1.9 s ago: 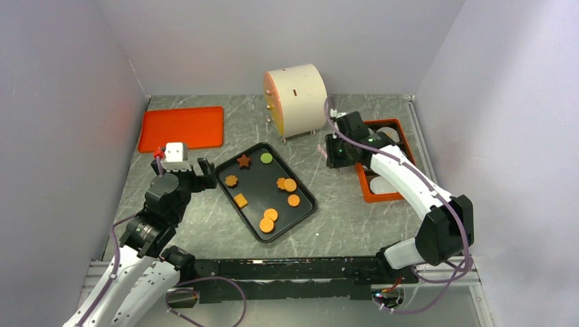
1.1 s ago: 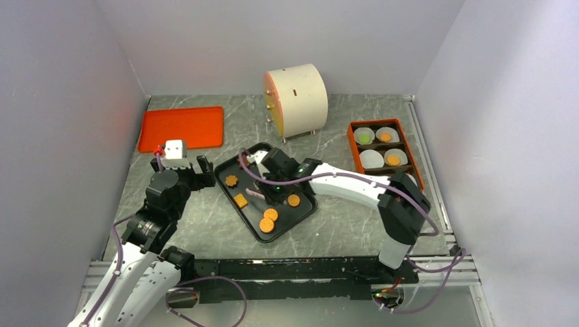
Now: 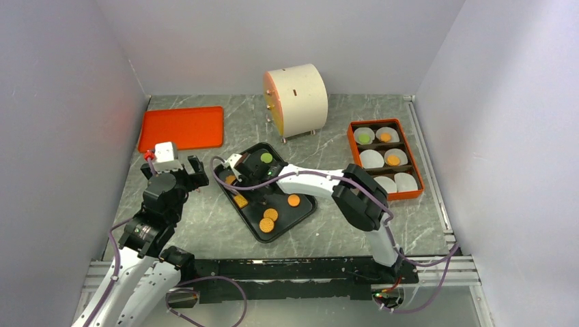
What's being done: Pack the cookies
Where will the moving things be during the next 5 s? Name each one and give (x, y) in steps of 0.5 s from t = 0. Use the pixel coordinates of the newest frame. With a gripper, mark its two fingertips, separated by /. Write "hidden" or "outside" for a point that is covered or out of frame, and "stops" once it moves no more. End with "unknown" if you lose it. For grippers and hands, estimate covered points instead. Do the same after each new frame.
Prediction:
orange flower cookie: (231, 180) (231, 178) (241, 162) (285, 151) hidden hidden hidden hidden hidden hidden hidden
pink-tipped tongs: (244, 188) (244, 186) (253, 174) (295, 165) (341, 160) (366, 162) (372, 166) (372, 168) (368, 167) (346, 163) (326, 171)
robot's right gripper: (248, 200)/(255, 191) (248, 194)/(253, 188) (257, 182)/(263, 177) (294, 173)/(301, 169) (339, 163)/(347, 163) (362, 168)/(371, 171) (364, 168)/(372, 171) (363, 173)/(372, 176) (363, 170)/(373, 174) (348, 168)/(358, 170) (314, 179)/(323, 177)

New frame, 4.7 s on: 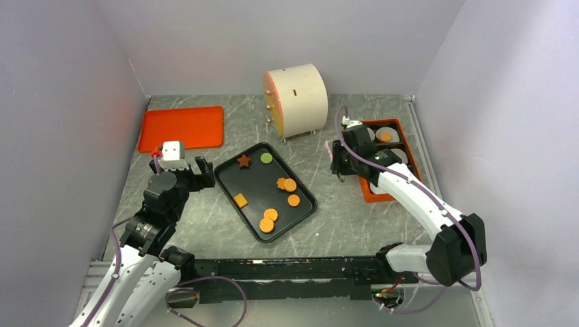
round orange cookie: (289, 185) (289, 185) (289, 185) (289, 185) (288, 184) (286, 180) (287, 176) (301, 170) (347, 157) hidden hidden
pink-tipped tongs: (336, 161) (316, 180) (305, 194) (304, 198) (300, 196) (297, 190) (298, 189) (310, 184) (350, 172) (383, 174) (398, 178)
robot's right gripper: (332, 167)/(342, 167) (306, 193)/(314, 189) (305, 203)/(313, 199) (305, 208)/(314, 204) (299, 204)/(308, 200) (297, 199)/(305, 196) (299, 197)/(307, 194) (312, 192)/(321, 189) (348, 178)/(358, 179) (378, 181)/(387, 184) (396, 186)/(404, 191)

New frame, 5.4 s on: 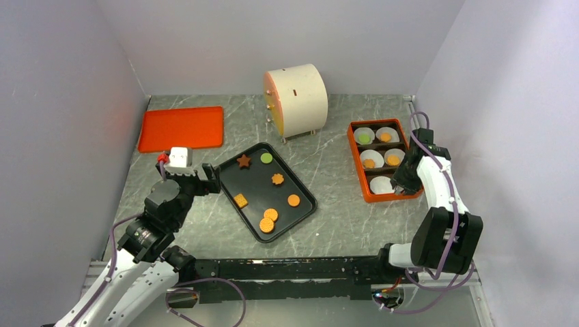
orange flower cookie: (278, 180) (278, 180) (278, 180) (278, 180) (278, 180) (278, 180) hidden hidden hidden (300, 167) (339, 163)
pink-tipped tongs: (402, 181) (402, 182) (401, 181) (392, 176) (338, 175) (301, 188) (290, 189) (286, 188) (294, 184) (308, 179) (351, 176)
robot's right gripper: (396, 188)/(404, 193) (394, 189)/(404, 195) (394, 189)/(405, 195) (385, 181)/(393, 184) (336, 181)/(343, 181) (299, 198)/(306, 195) (287, 198)/(297, 193) (287, 196)/(295, 191) (291, 191)/(298, 187) (310, 186)/(319, 183) (353, 183)/(362, 183)

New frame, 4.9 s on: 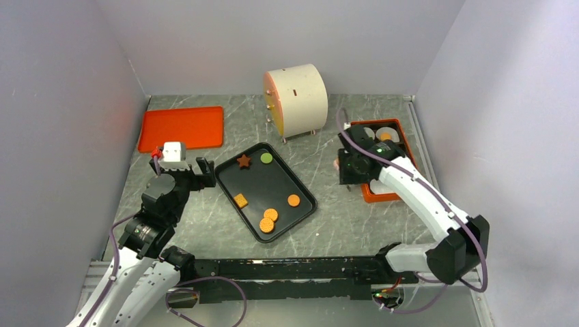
orange flower cookie: (339, 163) hidden hidden hidden hidden hidden (378, 186) (378, 186) (378, 186) (378, 186) hidden
pink-tipped tongs: (344, 174) (374, 181) (381, 187) (381, 188) (378, 179) (344, 181) (329, 189) (321, 197) (317, 199) (313, 200) (312, 201)
square orange cookie: (241, 201) (241, 201) (241, 201) (241, 201) (241, 201) (241, 201) (241, 201) (240, 200) (236, 199) (230, 197) (229, 197)
round orange cookie: (294, 201) (294, 201) (294, 201) (294, 201) (294, 201) (294, 201) (294, 201) (293, 201) (289, 204) (282, 208) (280, 209)
round orange cookie: (271, 215) (271, 215) (271, 215) (271, 215) (271, 215) (271, 215) (271, 215) (270, 215) (264, 216) (256, 217) (253, 218)
round orange cookie: (266, 225) (266, 225) (266, 225) (266, 225) (266, 225) (266, 225) (266, 225) (265, 225) (259, 225) (250, 226) (247, 227)
robot's right gripper: (342, 182)/(351, 182) (371, 187)/(380, 189) (377, 197)/(385, 200) (374, 196)/(385, 200) (374, 185)/(382, 188) (339, 183)/(347, 183) (327, 196)/(336, 196) (318, 204)/(331, 202) (312, 207)/(328, 203) (302, 202)/(323, 195) (349, 169)/(373, 174)

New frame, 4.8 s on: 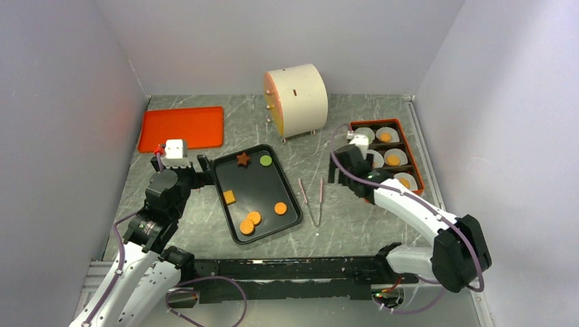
orange box with paper cups: (385, 160) (385, 160) (375, 168) (359, 182) stops
robot's left gripper: (182, 161)/(211, 160) (182, 161)/(211, 160) (182, 161)/(211, 160) (182, 162)/(211, 160) (189, 171)/(215, 163) (186, 174)/(205, 157) (183, 160)/(191, 145) (183, 154)/(188, 143) (182, 153)/(185, 146) (177, 151)/(177, 151) (177, 156)/(177, 156)
robot's right gripper: (334, 174)/(358, 175) (345, 179)/(369, 183) (330, 193)/(352, 196) (311, 212)/(332, 211) (317, 185)/(341, 184) (325, 181)/(349, 179) (327, 176)/(351, 175) (326, 177)/(351, 176) (327, 177)/(351, 176) (326, 178)/(350, 177) (308, 187)/(331, 179)

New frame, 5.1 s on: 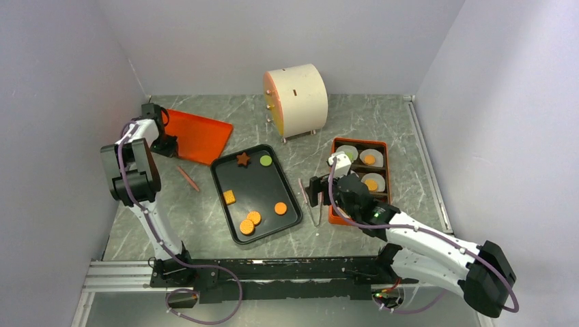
flat orange lid: (189, 136) (184, 133) (189, 134) (199, 134) (209, 142) (217, 141) (227, 139) (237, 140) (251, 150) (252, 163) (252, 167)
robot's left gripper: (176, 156)/(176, 155) (170, 151)/(171, 151) (178, 152)/(179, 151) (185, 150)/(185, 150) (195, 162)/(195, 162) (203, 164)/(203, 164) (210, 163)/(210, 163) (201, 165)/(210, 150) (194, 149)/(210, 135) (201, 158)/(215, 142) (207, 164)/(219, 147)
robot's right gripper: (306, 187)/(328, 179) (295, 189)/(316, 180) (288, 184)/(308, 176) (269, 176)/(288, 172) (253, 168)/(269, 168) (242, 157)/(256, 159) (244, 157)/(247, 158) (260, 162)/(262, 160) (273, 164)/(276, 161) (271, 172)/(274, 169) (252, 187)/(255, 184)

